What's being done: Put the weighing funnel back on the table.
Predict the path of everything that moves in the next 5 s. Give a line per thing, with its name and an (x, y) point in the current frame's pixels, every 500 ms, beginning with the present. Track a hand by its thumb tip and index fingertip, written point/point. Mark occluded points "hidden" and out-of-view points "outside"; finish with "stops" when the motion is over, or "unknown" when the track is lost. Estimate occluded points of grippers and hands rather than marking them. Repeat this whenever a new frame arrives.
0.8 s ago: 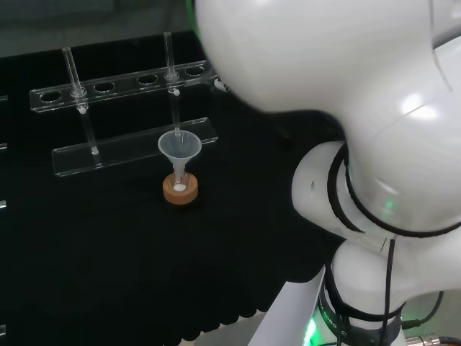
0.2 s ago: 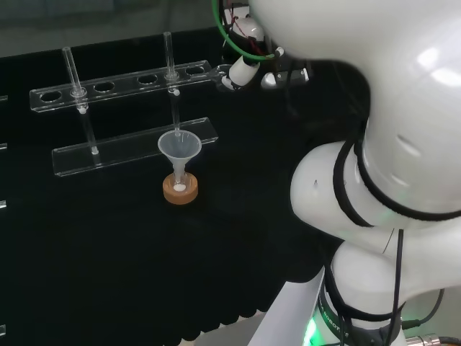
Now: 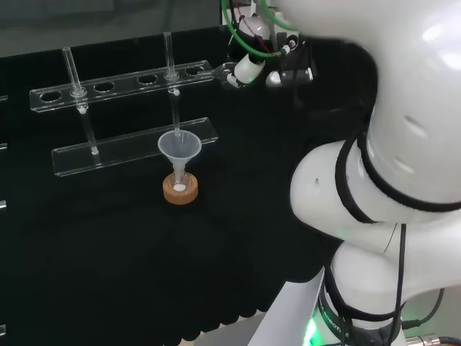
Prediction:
glass weighing funnel: (220, 74) (237, 66) (246, 70) (255, 73) (260, 78) (258, 92) (255, 104) (252, 112) (249, 116) stops
robot hand: (230, 82)/(228, 66) (247, 74)/(247, 58) (256, 76)/(256, 60) (264, 78)/(264, 62) (269, 83)/(268, 67) (267, 96)/(266, 81) (263, 107)/(263, 93) (259, 115)/(259, 101) (257, 119)/(256, 105) stops

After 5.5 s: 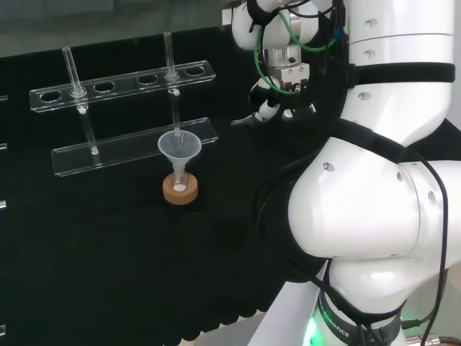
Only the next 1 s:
robot hand: (257, 118)/(251, 105) (258, 115)/(250, 97) (259, 110)/(254, 87)

